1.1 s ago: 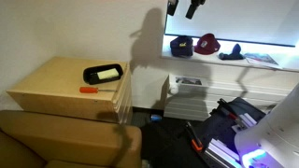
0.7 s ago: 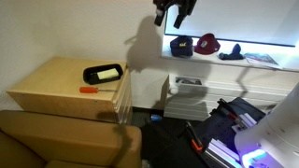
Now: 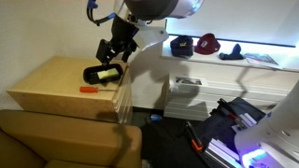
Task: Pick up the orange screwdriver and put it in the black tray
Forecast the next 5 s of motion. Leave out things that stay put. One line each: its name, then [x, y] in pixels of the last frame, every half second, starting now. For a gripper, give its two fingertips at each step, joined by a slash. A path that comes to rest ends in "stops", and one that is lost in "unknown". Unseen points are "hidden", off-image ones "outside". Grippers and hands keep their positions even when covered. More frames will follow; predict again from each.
orange screwdriver: [96, 90] [96, 90] [96, 90] [96, 90] [96, 90] [96, 90] [96, 90] [95, 90] [93, 91] [90, 94] [85, 87]
gripper: [123, 60]/[105, 68] [120, 67]/[104, 76] [111, 74]/[103, 88] [104, 75]/[95, 89] [98, 87]/[88, 100] [96, 87]/[89, 101] [93, 84]/[86, 97] [97, 85]/[90, 97] [95, 89]/[88, 98] [90, 93]/[86, 97] [87, 91]/[84, 95]

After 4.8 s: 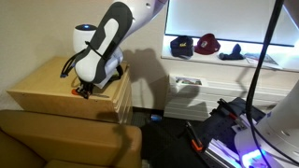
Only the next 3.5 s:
orange screwdriver: [88, 94] [81, 76] [91, 72] [101, 68] [104, 68] [102, 70] stops
gripper: [90, 93]/[86, 97] [82, 77]/[78, 81] [106, 50]/[104, 54] [108, 58]/[106, 62] [104, 69]/[103, 73] [101, 69]/[100, 73] [102, 65]/[99, 74] [98, 60]/[90, 70]

